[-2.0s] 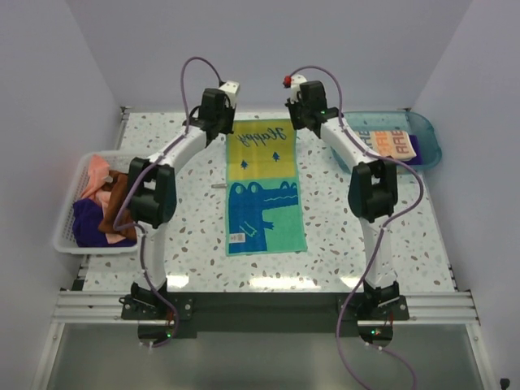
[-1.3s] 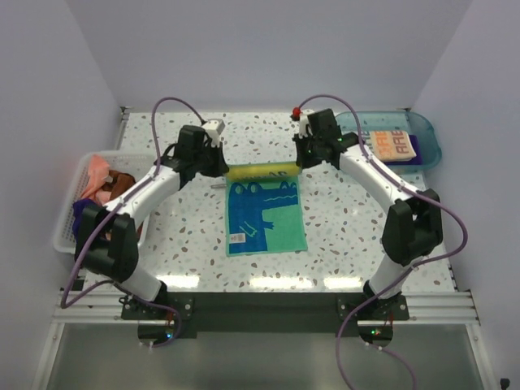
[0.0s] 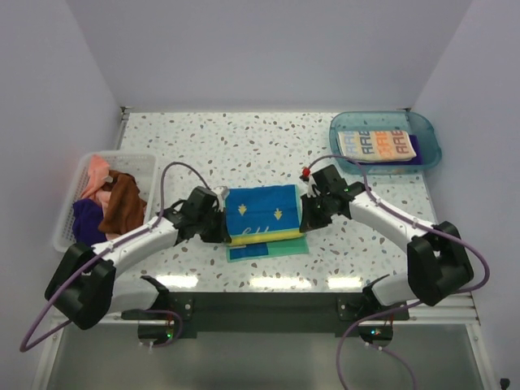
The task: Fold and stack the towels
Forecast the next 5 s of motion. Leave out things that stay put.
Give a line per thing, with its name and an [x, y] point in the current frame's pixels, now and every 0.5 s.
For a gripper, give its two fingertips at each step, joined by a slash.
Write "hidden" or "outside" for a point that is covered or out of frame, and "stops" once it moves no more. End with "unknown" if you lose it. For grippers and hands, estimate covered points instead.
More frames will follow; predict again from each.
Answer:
blue and green patterned towel: [266, 223] [267, 223] [268, 223] [269, 224] [269, 224] [273, 218] [275, 213] stops
robot's left gripper: [229, 240]/[229, 240] [231, 247]/[232, 247] [223, 249]/[233, 249] [224, 243]/[236, 243] [235, 250]/[242, 250] [236, 235]/[240, 235] [226, 229]/[240, 229] [227, 240]/[238, 240] [228, 240]/[238, 240] [229, 240]/[237, 240] [234, 241]/[238, 240]
robot's right gripper: [302, 230]/[302, 230] [302, 238]/[302, 238] [306, 239]/[310, 238] [310, 241]/[317, 240] [304, 238]/[308, 238] [302, 237]/[306, 237] [305, 236]/[312, 236] [309, 246]/[314, 246] [308, 247]/[312, 248] stops

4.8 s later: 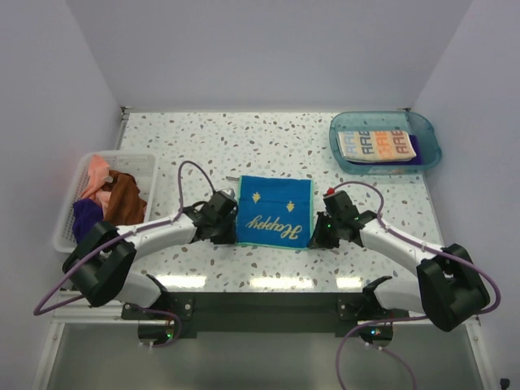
blue and green patterned towel: [275, 213] [275, 213] [276, 212] [277, 196] [277, 195] [277, 205] [277, 209] [276, 213] [274, 218] stops
robot's left gripper: [231, 241]/[237, 241] [237, 239]/[238, 239] [242, 223]/[242, 223] [245, 136]/[245, 136] [240, 169]/[240, 169] [238, 206]/[239, 206] [238, 204]/[239, 204] [238, 235]/[238, 235] [237, 248]/[237, 248] [237, 244]/[238, 244] [233, 245]/[233, 245]
robot's right gripper: [309, 245]/[309, 245] [309, 246]/[309, 246] [309, 227]/[309, 227] [309, 148]/[309, 148] [309, 161]/[309, 161] [317, 196]/[317, 196] [318, 200]/[318, 200] [316, 231]/[316, 231] [313, 248]/[313, 248] stops

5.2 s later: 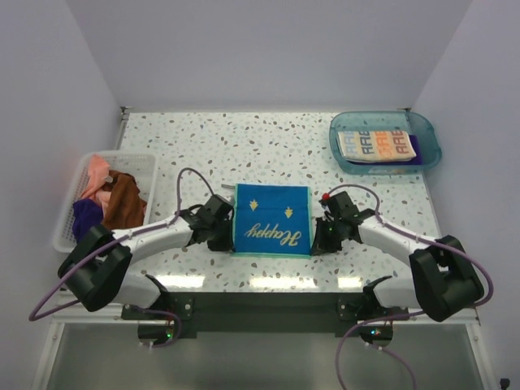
robot's left gripper: [233, 250]/[233, 250] [233, 250]/[234, 250] [230, 251]/[230, 251] [218, 245]/[230, 245] [244, 192]/[248, 192] [235, 190]/[245, 191] [234, 170]/[249, 181] [237, 179]/[246, 190] [236, 181]/[242, 189] [238, 186]/[242, 192] [241, 192]/[241, 192]
robot's right gripper: [311, 253]/[311, 253] [312, 247]/[319, 247] [310, 232]/[317, 232] [298, 201]/[304, 201] [297, 197]/[298, 197] [302, 195]/[306, 194] [302, 189]/[308, 186] [298, 195]/[303, 192] [301, 195]/[302, 194] stops

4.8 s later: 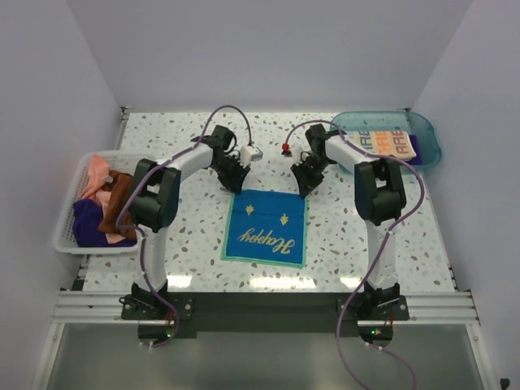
blue and green patterned towel: [266, 228] [266, 219] [266, 212] [264, 214] [265, 207] [266, 209] [267, 215] [267, 219] stops
robot's left gripper: [239, 191]/[241, 194] [239, 182]/[239, 182] [231, 172]/[232, 172] [231, 202]/[232, 202] [228, 179]/[228, 179] [228, 186]/[229, 186] [229, 197]/[229, 197] [229, 212]/[229, 212] [231, 225]/[231, 225] [231, 230]/[232, 230] [225, 223]/[238, 227]
robot's right gripper: [302, 197]/[302, 197] [301, 183]/[301, 183] [300, 175]/[300, 175] [302, 192]/[302, 192] [301, 169]/[301, 169] [301, 174]/[301, 174] [302, 187]/[302, 187] [303, 208]/[303, 207] [303, 219]/[303, 219] [302, 224]/[303, 224] [305, 235]/[308, 230]

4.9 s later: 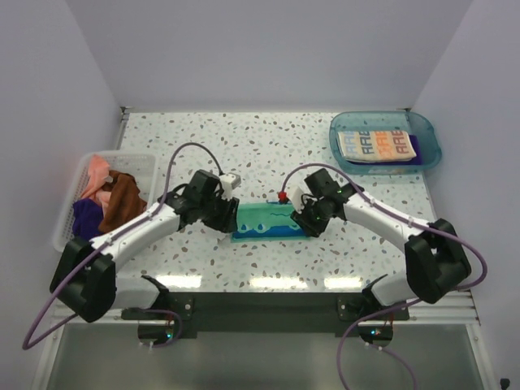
blue and green patterned towel: [271, 221] [271, 221] [271, 221] [271, 221] [269, 219] [261, 216] [261, 215] stops
robot's left gripper: [226, 224]/[237, 229] [237, 216]/[244, 218] [240, 243]/[242, 243] [244, 207]/[250, 208] [244, 209]/[245, 209] [240, 196]/[263, 202] [292, 226]/[305, 238] [294, 229]/[301, 237] [291, 237]/[291, 237] [290, 232]/[290, 232] [284, 228]/[299, 243]
robot's right gripper: [305, 235]/[307, 230] [295, 218]/[298, 216] [296, 234]/[298, 233] [294, 205]/[301, 203] [305, 209]/[309, 209] [322, 197]/[344, 201] [332, 213]/[358, 221] [329, 219]/[354, 227] [315, 212]/[335, 226] [292, 212]/[308, 228] [318, 210]/[338, 226]

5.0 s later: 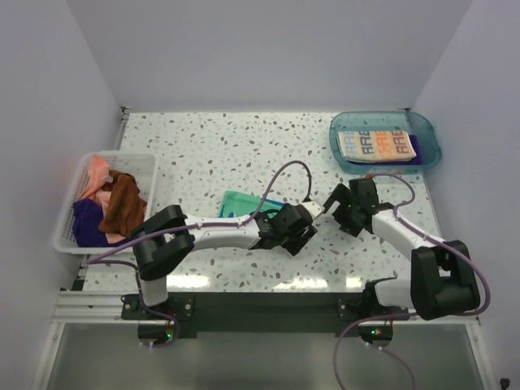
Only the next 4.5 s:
blue and green patterned towel: [257, 215] [257, 215] [258, 215] [252, 212] [253, 212] [255, 212] [263, 205] [285, 170] [328, 132] [355, 133]
robot's left gripper: [284, 229]/[299, 244] [286, 234]/[294, 248] [289, 236]/[293, 243] [282, 234]/[282, 234] [284, 230]/[284, 230] [285, 229]/[286, 230] [263, 209]/[285, 223] [179, 187]/[206, 185] [171, 193]/[199, 190] [173, 198]/[200, 195]
robot's right gripper: [319, 211]/[339, 227] [321, 219]/[343, 233] [318, 220]/[340, 234] [304, 216]/[321, 233] [279, 211]/[292, 230] [279, 222]/[281, 225] [290, 212]/[290, 212] [306, 158]/[306, 158] [344, 118]/[345, 118] [387, 125]/[387, 125]

